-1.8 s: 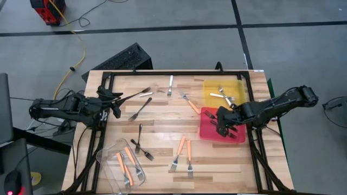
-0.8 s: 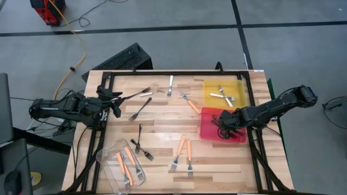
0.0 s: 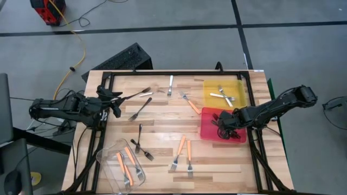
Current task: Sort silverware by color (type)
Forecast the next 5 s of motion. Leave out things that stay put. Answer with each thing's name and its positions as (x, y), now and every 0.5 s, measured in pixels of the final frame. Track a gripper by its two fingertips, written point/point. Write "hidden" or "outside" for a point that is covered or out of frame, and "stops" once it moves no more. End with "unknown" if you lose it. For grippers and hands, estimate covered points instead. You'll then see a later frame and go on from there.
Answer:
robot's left gripper: (123, 93)/(126, 97) (123, 93)/(126, 97) (123, 93)/(126, 97) (123, 93)/(126, 97) (123, 93)/(126, 97) (123, 93)/(126, 97) (123, 93)/(126, 97) (124, 92)/(128, 96) (137, 89)/(140, 93) (157, 88)/(159, 92) (162, 88)/(165, 96)
robot's right gripper: (225, 127)/(227, 125) (211, 124)/(212, 122) (189, 115)/(190, 112) (174, 111)/(175, 105) (164, 100)/(164, 93) (159, 91)/(159, 85) (160, 91)/(161, 85) (161, 92)/(162, 86) (178, 80)/(178, 73) (200, 82)/(200, 74) (205, 90)/(204, 82)

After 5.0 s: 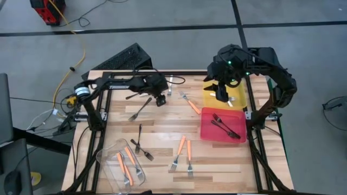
white-handled fork: (152, 93) (152, 93) (152, 93) (152, 93) (152, 93) (152, 93) (152, 94) (155, 98) (159, 98) (151, 98) (139, 106)
robot's left gripper: (162, 88)/(165, 96) (156, 83)/(160, 90) (158, 83)/(162, 90) (158, 83)/(161, 90) (159, 84)/(162, 91) (160, 89)/(162, 97) (159, 90)/(161, 96) (161, 93)/(161, 93) (168, 92)/(168, 92) (163, 89)/(163, 89) (145, 98)/(145, 98)
robot's right gripper: (205, 90)/(204, 82) (204, 91)/(204, 83) (204, 91)/(204, 83) (204, 92)/(204, 84) (204, 95)/(203, 86) (204, 95)/(203, 86) (204, 94)/(203, 86) (204, 95)/(203, 86) (206, 96)/(205, 87) (220, 92)/(220, 84) (204, 104)/(206, 98)

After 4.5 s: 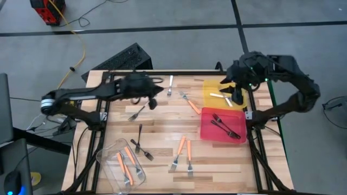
white-handled fork: (151, 98) (139, 106) (144, 109) (148, 115) (152, 121) (155, 122) (158, 121) (159, 119) (160, 117) (169, 108) (189, 88)
robot's left gripper: (163, 89)/(163, 89) (145, 98)/(145, 98) (146, 102)/(146, 102) (152, 113)/(152, 113) (156, 121)/(156, 121) (158, 119)/(158, 119) (160, 120)/(160, 120) (161, 118)/(161, 119) (162, 117)/(162, 127) (157, 113)/(157, 125) (156, 113)/(157, 124)
robot's right gripper: (220, 92)/(220, 84) (204, 104)/(206, 98) (176, 116)/(176, 110) (163, 130)/(162, 122) (156, 131)/(155, 122) (156, 130)/(155, 121) (156, 129)/(155, 123) (156, 128)/(156, 126) (156, 125)/(156, 124) (162, 113)/(162, 112) (187, 89)/(188, 88)

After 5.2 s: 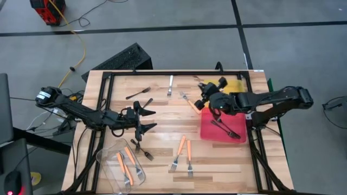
white-handled fork: (200, 84) (213, 84) (216, 88) (225, 88) (226, 88) (224, 90) (222, 92) (220, 92) (218, 93) stops
robot's left gripper: (156, 113)/(157, 124) (156, 113)/(157, 124) (151, 109)/(152, 120) (144, 102)/(146, 113) (145, 103)/(147, 114) (145, 103)/(147, 114) (145, 103)/(147, 114) (146, 103)/(147, 114) (146, 103)/(147, 114) (144, 101)/(148, 109) (147, 106)/(151, 114)
robot's right gripper: (198, 85)/(200, 84) (214, 87)/(215, 86) (212, 91)/(213, 90) (220, 91)/(221, 90) (224, 92)/(225, 91) (221, 96)/(222, 94) (221, 98)/(222, 97) (219, 97)/(221, 95) (219, 97)/(222, 94) (217, 94)/(220, 90) (215, 96)/(218, 92)

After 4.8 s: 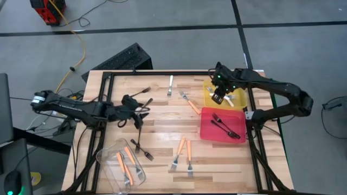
black fork: (140, 109) (140, 109) (140, 109) (140, 109) (140, 109) (140, 109) (142, 111) (146, 109) (147, 109) (148, 108) (150, 111)
robot's left gripper: (144, 105)/(149, 113) (141, 103)/(147, 110) (138, 104)/(144, 110) (136, 104)/(142, 109) (136, 107)/(142, 112) (139, 111)/(140, 112) (143, 112)/(143, 112) (147, 111)/(147, 111) (148, 104)/(148, 104) (148, 108)/(148, 108) (152, 116)/(152, 116)
robot's right gripper: (215, 94)/(217, 90) (218, 99)/(221, 95) (218, 102)/(220, 98) (217, 103)/(219, 99) (217, 103)/(219, 99) (217, 103)/(219, 99) (214, 103)/(217, 99) (214, 107)/(216, 102) (205, 107)/(207, 102) (192, 109)/(193, 105) (189, 117)/(190, 110)

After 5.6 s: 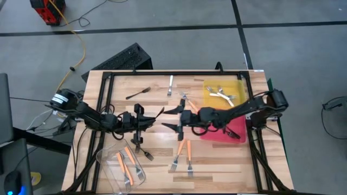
black fork: (155, 117) (155, 118) (155, 118) (155, 119) (156, 119) (167, 115) (196, 110) (214, 115) (223, 120) stops
robot's left gripper: (156, 120)/(156, 120) (156, 121)/(156, 121) (156, 121)/(156, 121) (157, 119)/(157, 122) (157, 119)/(157, 127) (151, 115)/(151, 124) (146, 113)/(146, 121) stops
robot's right gripper: (162, 124)/(163, 113) (153, 127)/(154, 116) (153, 121)/(153, 119) (153, 121)/(153, 120) (154, 120)/(154, 119) (162, 116)/(162, 115) (190, 109)/(190, 109) (208, 115)/(208, 114) (220, 117)/(220, 116) (224, 120)/(224, 119) (219, 124)/(220, 123)

